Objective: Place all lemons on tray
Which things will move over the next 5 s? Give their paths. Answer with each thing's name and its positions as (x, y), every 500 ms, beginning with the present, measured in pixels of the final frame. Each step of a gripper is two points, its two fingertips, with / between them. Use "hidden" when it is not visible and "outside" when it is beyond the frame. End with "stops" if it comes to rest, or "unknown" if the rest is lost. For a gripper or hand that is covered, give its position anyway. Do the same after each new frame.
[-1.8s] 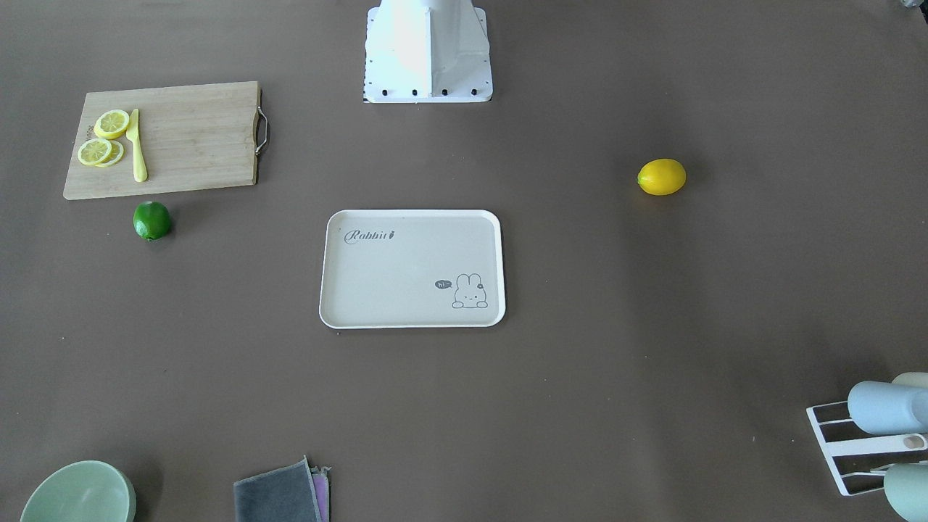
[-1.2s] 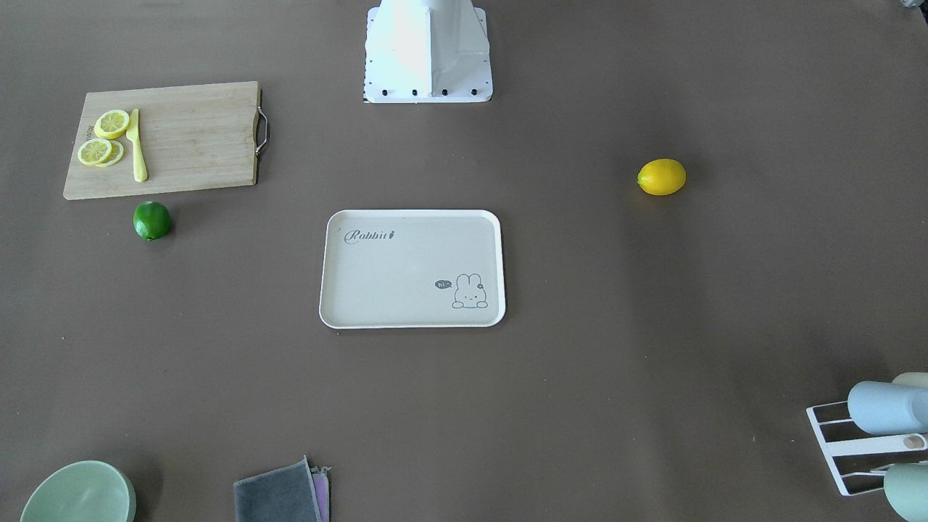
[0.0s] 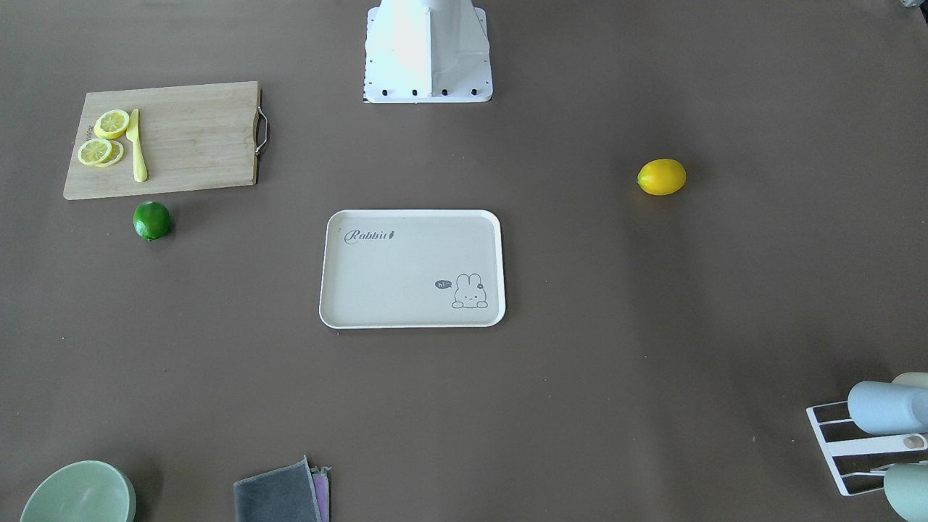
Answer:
robot's left gripper: outside outside outside outside outside (923, 239)/(869, 227) (859, 235)/(808, 219) (844, 235)/(793, 219) stops
robot's right gripper: outside outside outside outside outside (84, 210)/(25, 225) (127, 210)/(71, 224) (161, 225)/(108, 240) (181, 230)/(131, 245) (185, 222)/(136, 238) (173, 208)/(125, 222)

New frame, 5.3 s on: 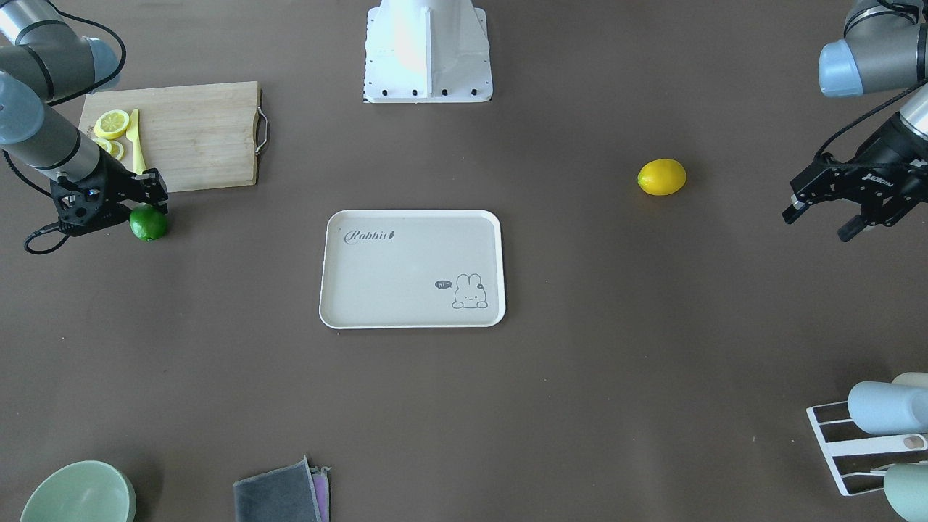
green lime: (148, 222) (161, 223) (173, 225) (187, 227) (202, 229) (217, 231) (231, 232) (244, 234) (256, 235) (267, 234) (280, 233)
robot's left gripper: (838, 238)/(787, 221) (828, 244)/(776, 226) (803, 247)/(752, 227) (754, 247)/(704, 221) (716, 233)/(674, 200) (681, 211)/(647, 174) (681, 204)/(651, 167) (672, 204)/(644, 167) (667, 204)/(641, 167) (666, 201)/(641, 167) (657, 188)/(637, 158)
robot's right gripper: (169, 210)/(133, 220) (175, 212)/(147, 221) (187, 214)/(160, 223) (206, 216)/(178, 225) (222, 217)/(193, 225) (236, 220)/(207, 226) (259, 226)/(229, 230) (276, 227)/(247, 230) (280, 228)/(251, 230) (287, 230)/(258, 231) (305, 228)/(275, 229)

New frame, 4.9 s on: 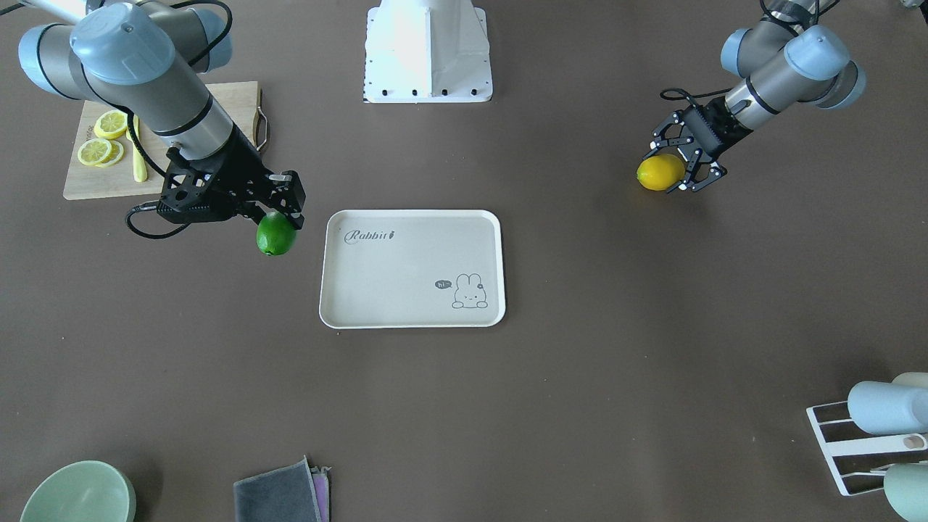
green lime: (276, 233) (306, 232) (335, 231) (346, 238) (358, 244) (369, 252) (380, 261) stops
yellow lemon: (661, 171) (608, 185) (556, 198) (514, 209) (472, 219) (456, 230) (455, 241) (456, 245) (456, 249) stops
robot's left gripper: (662, 192)/(641, 163) (617, 183)/(592, 154) (566, 213)/(532, 196) (490, 224)/(451, 214) (473, 234)/(435, 226) (473, 239)/(434, 232) (471, 252)/(432, 246) (481, 264)/(432, 254) (550, 280)/(495, 265) (759, 276)/(698, 256) outside/(876, 238)
robot's right gripper: (301, 229)/(271, 230) (335, 227)/(305, 229) (357, 228)/(327, 230) (368, 234)/(339, 237) (378, 239)/(350, 241) (384, 249)/(355, 251) (393, 256)/(342, 258) (387, 259)/(333, 263) (313, 269)/(256, 279) (229, 276)/(170, 285) (115, 266)/(53, 276)

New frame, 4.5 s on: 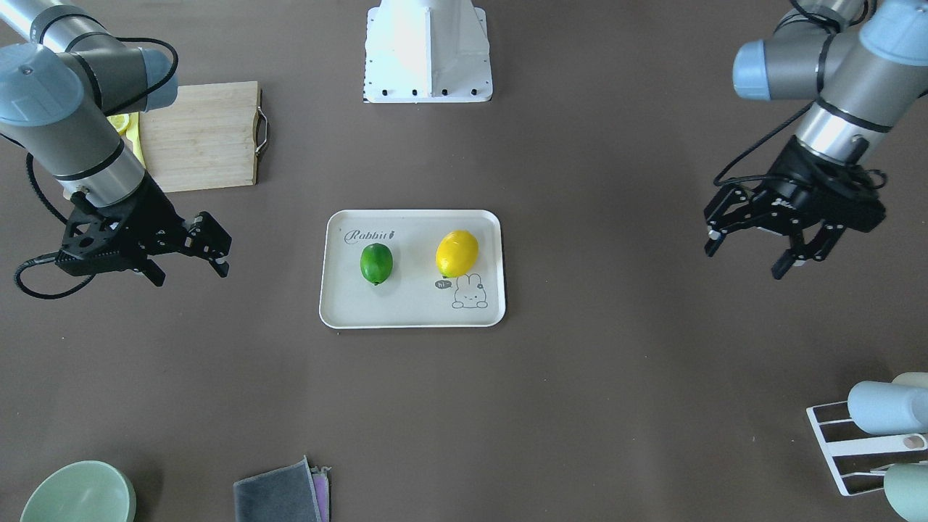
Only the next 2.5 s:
robot's left gripper: (765, 276)/(703, 255) outside/(878, 237) outside outside outside outside
robot's right gripper: (227, 276)/(168, 285) (111, 265)/(50, 276) outside outside outside outside

